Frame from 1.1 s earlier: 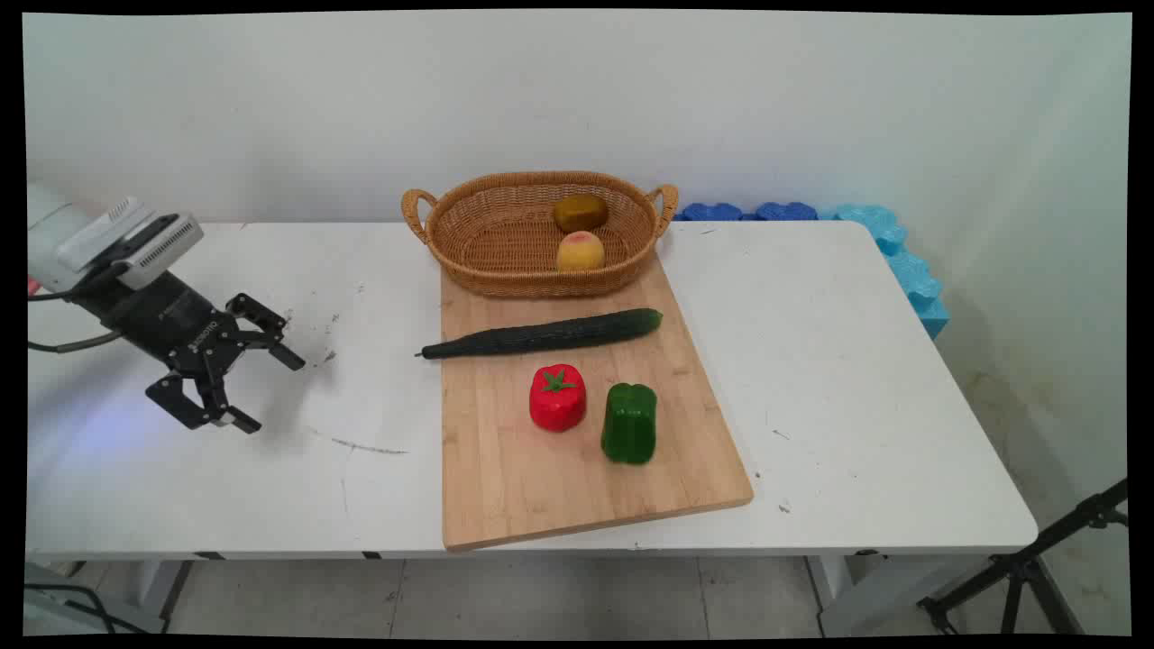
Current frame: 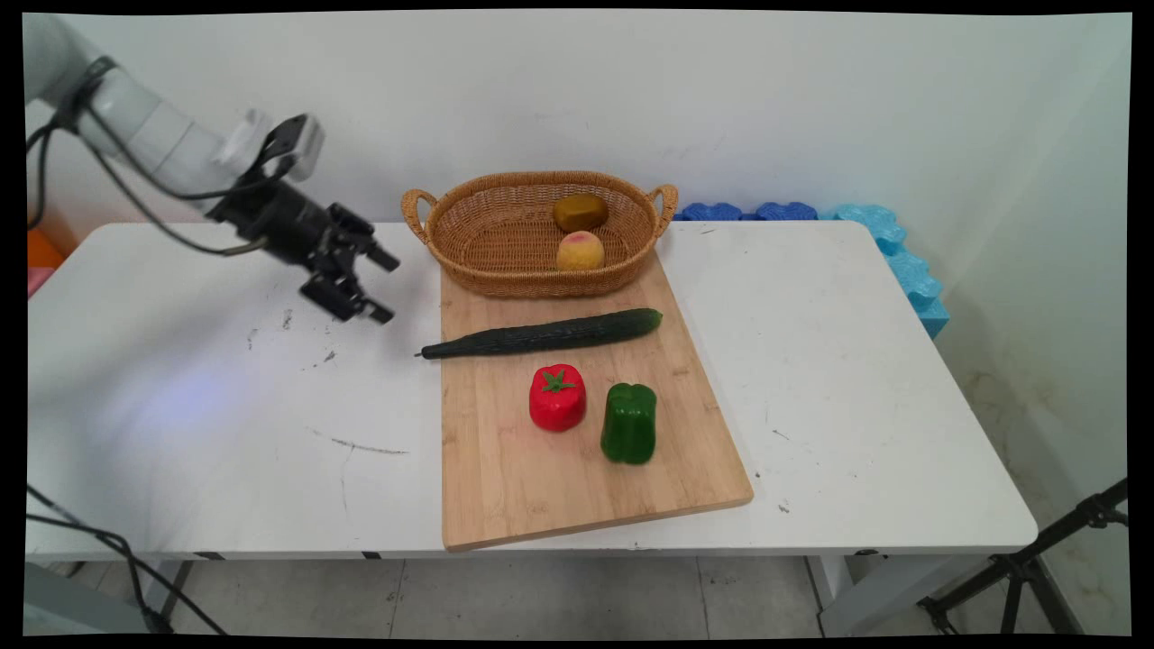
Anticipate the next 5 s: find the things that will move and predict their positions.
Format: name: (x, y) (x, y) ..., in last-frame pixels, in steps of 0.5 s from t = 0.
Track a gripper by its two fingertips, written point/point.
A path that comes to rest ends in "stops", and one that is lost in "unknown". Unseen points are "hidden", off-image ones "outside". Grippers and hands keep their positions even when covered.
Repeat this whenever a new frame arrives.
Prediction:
brown kiwi fruit: (581, 213) (581, 213) (581, 213) (581, 213) (581, 213) (581, 213) (582, 212) (580, 202) (569, 187) (550, 182) (516, 223)
black two-finger gripper: (388, 317)/(395, 263) (439, 271)/(452, 244) (488, 230)/(505, 226) (522, 227)/(532, 217) (557, 223)/(559, 208) (576, 228)/(576, 209) (582, 227)/(581, 209) (582, 216)/(580, 198) (571, 201)/(571, 185) (551, 197)/(556, 183) (511, 241)/(523, 225)

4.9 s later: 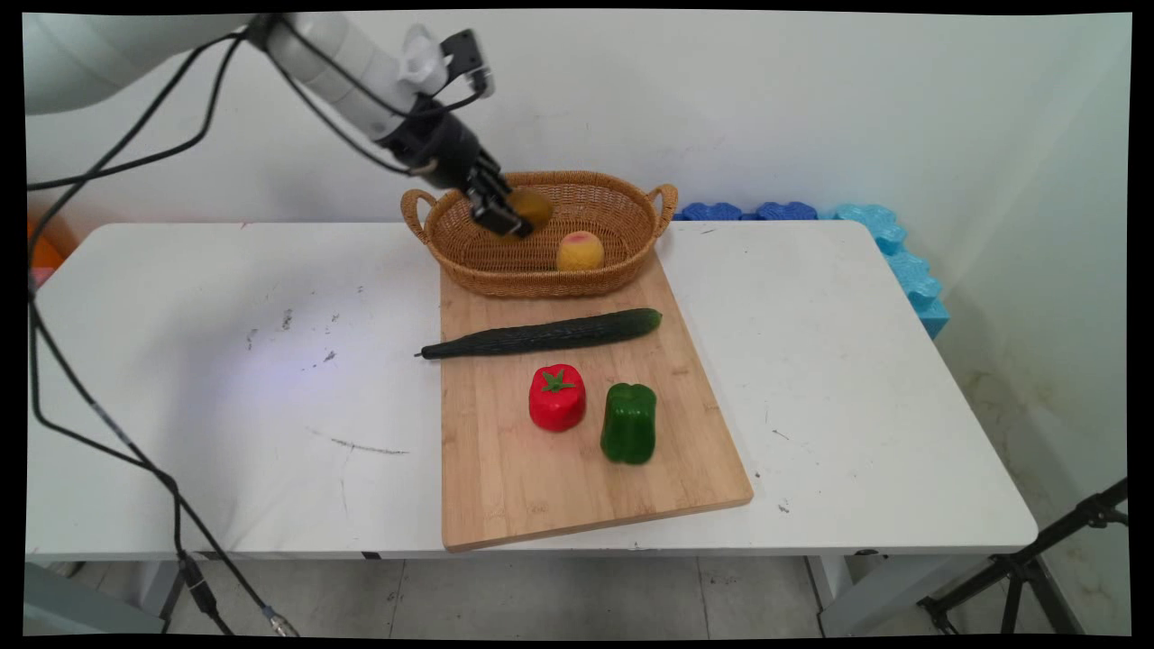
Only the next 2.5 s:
brown kiwi fruit: (521, 213) (487, 292) (465, 368) (484, 421) (519, 443) (527, 448)
black two-finger gripper: (516, 231)/(528, 216) (483, 308)/(491, 284) (458, 389)/(463, 348) (477, 443)/(482, 396) (512, 465)/(519, 422) (518, 482)/(531, 423)

